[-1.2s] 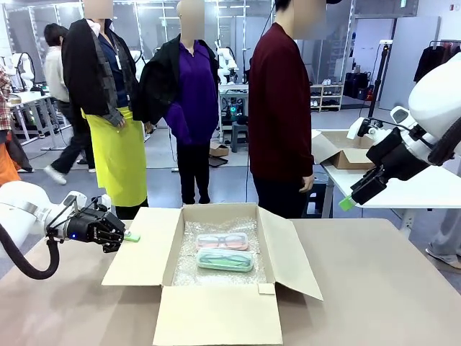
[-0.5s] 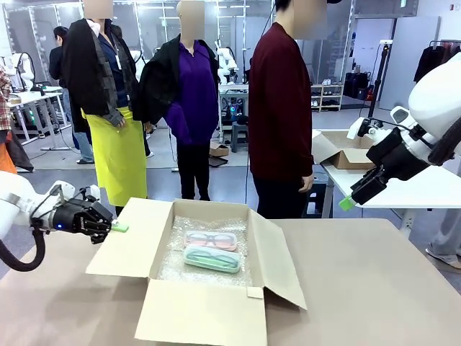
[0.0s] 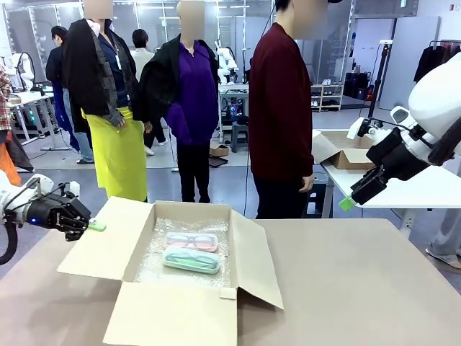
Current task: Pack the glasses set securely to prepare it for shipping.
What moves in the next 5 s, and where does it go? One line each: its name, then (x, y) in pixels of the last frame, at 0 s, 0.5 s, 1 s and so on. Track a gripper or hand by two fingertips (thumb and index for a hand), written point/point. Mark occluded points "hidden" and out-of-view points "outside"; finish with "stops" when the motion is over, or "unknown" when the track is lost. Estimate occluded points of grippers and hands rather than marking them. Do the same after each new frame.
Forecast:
cardboard box with glasses cases: (179, 265) (153, 266) (125, 266) (107, 267) (98, 268) (96, 269) stops
pink glasses case: (191, 242) (169, 243) (146, 243) (130, 244) (121, 245) stops
green glasses case: (191, 260) (167, 261) (143, 262) (126, 262) (117, 264) stops
cardboard box with only bubble wrap: (344, 150) (344, 150) (344, 150) (344, 150) (344, 150) (338, 154) (328, 160) (318, 166) (259, 197) (240, 236) (236, 260)
hand on the left: (311, 187)/(302, 192) (311, 187)/(302, 192) (310, 187)/(301, 192) (310, 187)/(301, 192) (331, 165)/(324, 171) (327, 156)/(323, 164) (306, 160)/(302, 168) (284, 164)/(281, 172) (210, 176)/(187, 196) (180, 183)/(166, 185) (177, 184)/(165, 195)
hand on the right: outside outside outside outside (323, 122)/(329, 124) (322, 128)/(329, 129) (321, 137)/(328, 138) (321, 147)/(328, 147) (292, 178)/(300, 179) (274, 203)/(280, 202) (275, 206)/(279, 209)
robot's left gripper: (105, 230)/(105, 231) (78, 231)/(78, 233) (53, 229)/(53, 230) (31, 229)/(31, 230) (20, 228)/(19, 230) (20, 227)/(19, 232) (14, 210)/(7, 232) (7, 198)/outside (8, 203)/outside (5, 201)/outside (10, 198)/outside

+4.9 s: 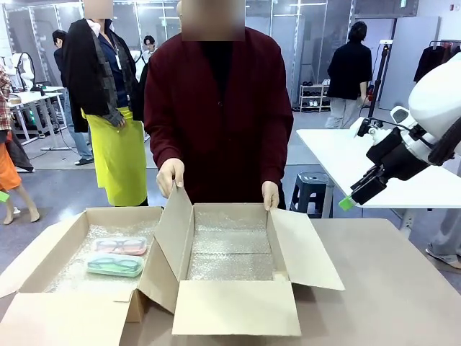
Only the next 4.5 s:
hand on the left: (180, 186)/(169, 195) (169, 176)/(154, 190) (184, 166)/(168, 181) (274, 187)/(271, 193) (278, 200)/(274, 206) (304, 198)/(296, 205) (305, 206)/(298, 213) (302, 204)/(292, 210) stops
hand on the right: (267, 209)/(274, 209) (302, 196)/(297, 208) (312, 191)/(307, 199) (300, 187)/(300, 193) (304, 179)/(303, 185) outside outside outside outside outside
robot's left gripper: (7, 200)/outside (35, 196)/(22, 198) (39, 218)/(35, 204) (32, 220)/(31, 204) stops

